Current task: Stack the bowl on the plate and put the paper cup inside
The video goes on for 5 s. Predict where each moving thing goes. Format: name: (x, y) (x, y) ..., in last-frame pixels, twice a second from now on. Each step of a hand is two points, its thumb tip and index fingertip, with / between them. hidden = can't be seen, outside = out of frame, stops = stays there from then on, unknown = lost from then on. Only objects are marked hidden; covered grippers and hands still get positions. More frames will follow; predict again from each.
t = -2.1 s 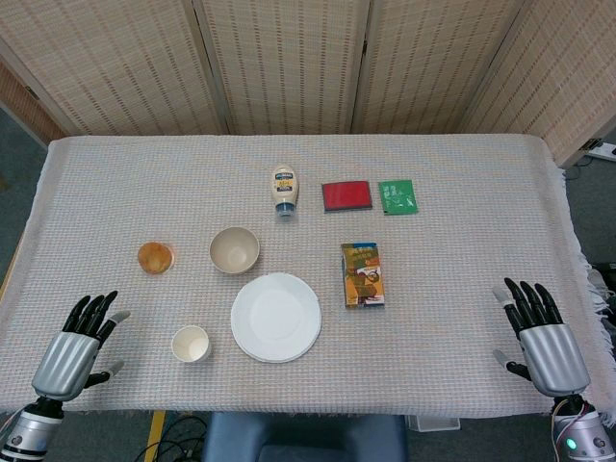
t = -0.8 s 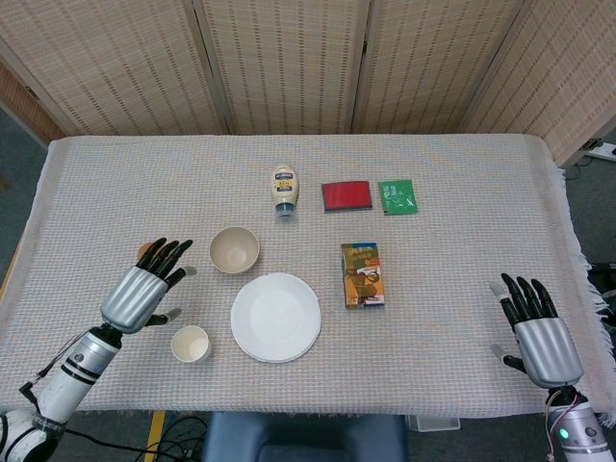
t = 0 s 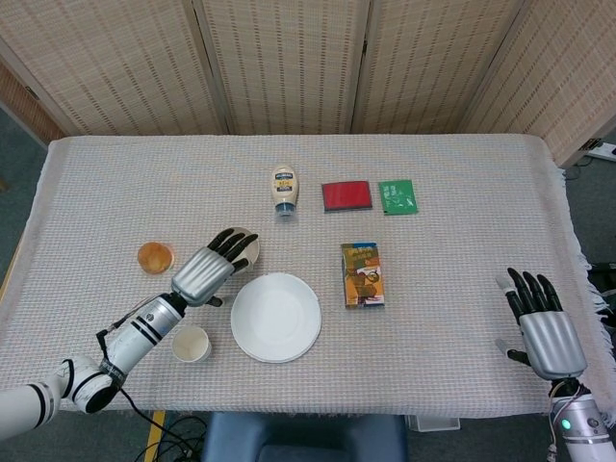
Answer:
beige bowl: (234, 250) (234, 250) (235, 250) (239, 252) (248, 258) (261, 286) (272, 313) stops
left robot hand: (221, 302)/(247, 262) (225, 288)/(247, 251) (229, 283)/(250, 251) (232, 284)/(250, 256) (233, 289)/(252, 263) (242, 315)/(261, 292) (255, 339)/(274, 319) (256, 340)/(275, 320) (255, 340)/(275, 321) (257, 343)/(277, 323) (253, 344)/(275, 318)

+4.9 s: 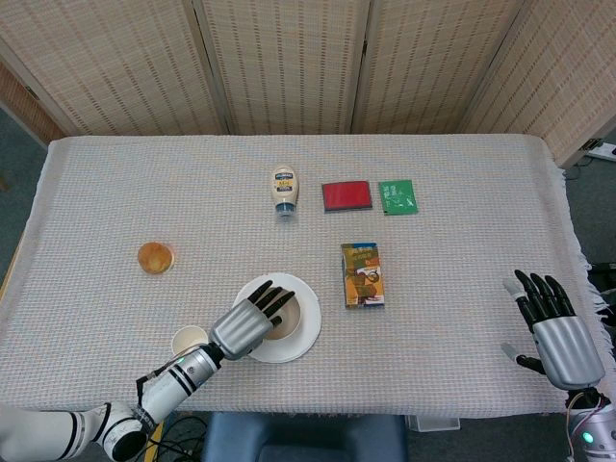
white paper cup: (192, 345) (192, 345) (192, 345) (192, 345) (192, 345) (191, 345) (191, 345) (203, 337) (233, 319) (264, 317) (271, 313)
left robot hand: (259, 345)/(281, 320) (228, 340)/(252, 306) (202, 368)/(237, 320) (200, 351)/(223, 322) (195, 352)/(218, 327) (193, 352)/(214, 328) (193, 352)/(214, 327) (206, 345)/(227, 319) (235, 329)/(257, 300) (267, 326)/(290, 300) (275, 322)/(299, 299)
right robot hand: (502, 344)/(504, 280) (501, 344)/(503, 280) (501, 343)/(503, 279) (500, 344)/(501, 280) (500, 345)/(502, 281) (500, 345)/(502, 282) (500, 345)/(501, 283) (501, 345)/(502, 282) (505, 344)/(508, 280) (510, 344)/(516, 279) (518, 344)/(526, 278)

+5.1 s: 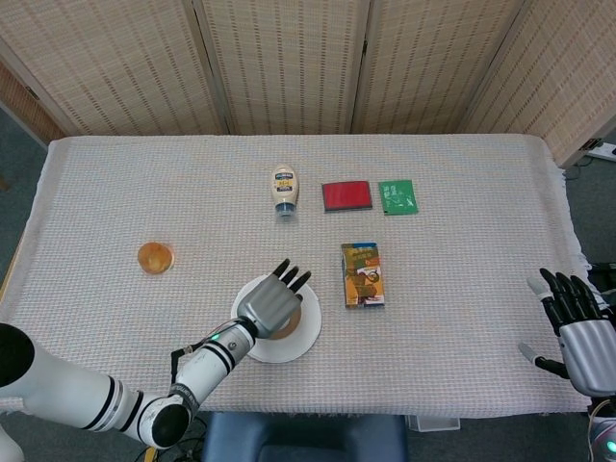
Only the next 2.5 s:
left robot hand: (276, 321)/(301, 298) (277, 323)/(302, 301) (283, 329)/(311, 303) (284, 333)/(311, 302) (215, 334)/(246, 279) (131, 342)/(141, 285)
right robot hand: (520, 344)/(528, 278) (521, 345)/(528, 279) (522, 344)/(532, 278) (519, 344)/(529, 278) (509, 346)/(513, 282) (499, 346)/(498, 283)

